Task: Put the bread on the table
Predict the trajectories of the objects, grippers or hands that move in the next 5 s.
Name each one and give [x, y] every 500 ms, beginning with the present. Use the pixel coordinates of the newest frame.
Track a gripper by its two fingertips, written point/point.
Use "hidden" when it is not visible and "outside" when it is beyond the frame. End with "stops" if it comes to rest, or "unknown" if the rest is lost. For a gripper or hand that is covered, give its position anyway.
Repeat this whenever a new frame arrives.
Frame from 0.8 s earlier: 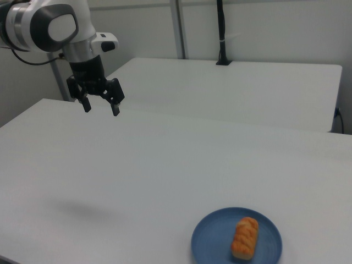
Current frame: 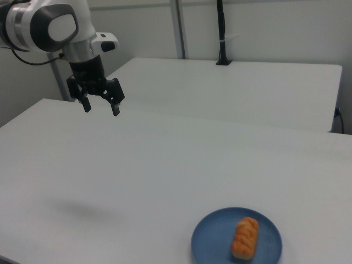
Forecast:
golden bread loaf: [245, 239] [245, 239] [245, 239] [245, 239] [245, 239] [245, 239] [245, 239] [245, 239] [245, 239] [244, 238] [227, 214]
gripper: [115, 114]/[89, 110] [117, 113]/[91, 109] [125, 100]/[98, 96] [168, 119]/[139, 115] [221, 166]/[187, 160] [247, 201]/[214, 194] [255, 226]/[222, 218] [259, 241]/[226, 234] [249, 247]/[235, 244] [248, 248]/[240, 246] [247, 239]/[239, 238]

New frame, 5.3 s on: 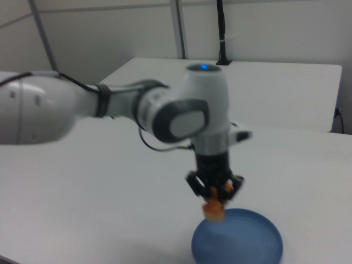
golden bread loaf: [218, 200] [139, 172] [60, 145] [36, 162] [12, 181] [9, 187] [11, 189] [13, 192] stops
gripper: [222, 211]/[213, 210] [149, 169]/[139, 168] [65, 151]/[55, 150] [12, 166]/[2, 167] [6, 185]/outside [11, 196]/[3, 196] [16, 196]/[3, 195] [20, 195]/outside [20, 181]/outside [36, 143]/[14, 142] [82, 123]/[59, 119]

